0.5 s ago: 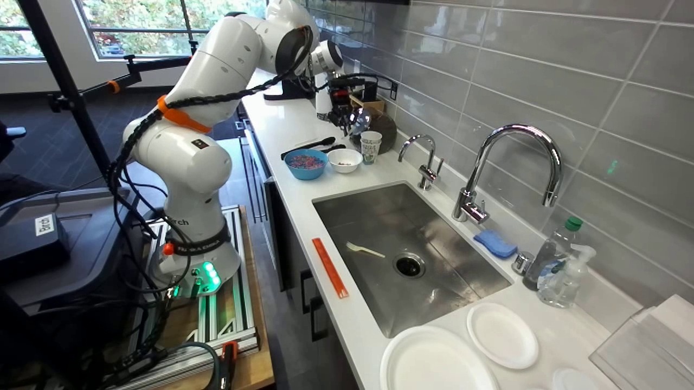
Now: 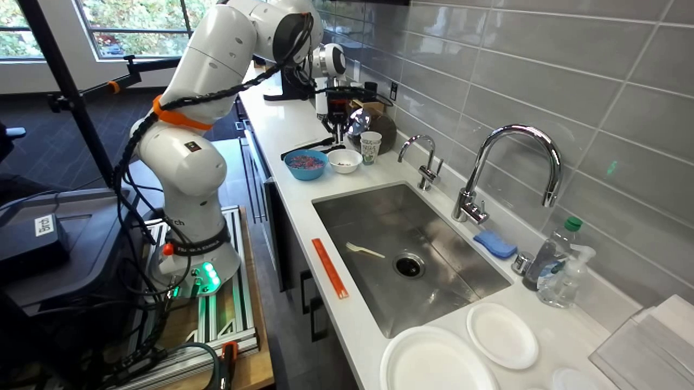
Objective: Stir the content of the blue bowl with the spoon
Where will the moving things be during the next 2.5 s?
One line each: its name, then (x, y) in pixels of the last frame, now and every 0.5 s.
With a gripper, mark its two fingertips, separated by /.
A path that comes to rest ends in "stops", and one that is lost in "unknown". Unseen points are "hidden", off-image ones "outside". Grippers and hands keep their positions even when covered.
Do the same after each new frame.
small spoon: (338, 143) (327, 153) (319, 158) (313, 160) stops
gripper: (342, 143)/(339, 143) (331, 154)/(327, 154) (320, 161)/(317, 161) (315, 161)/(311, 161) stops

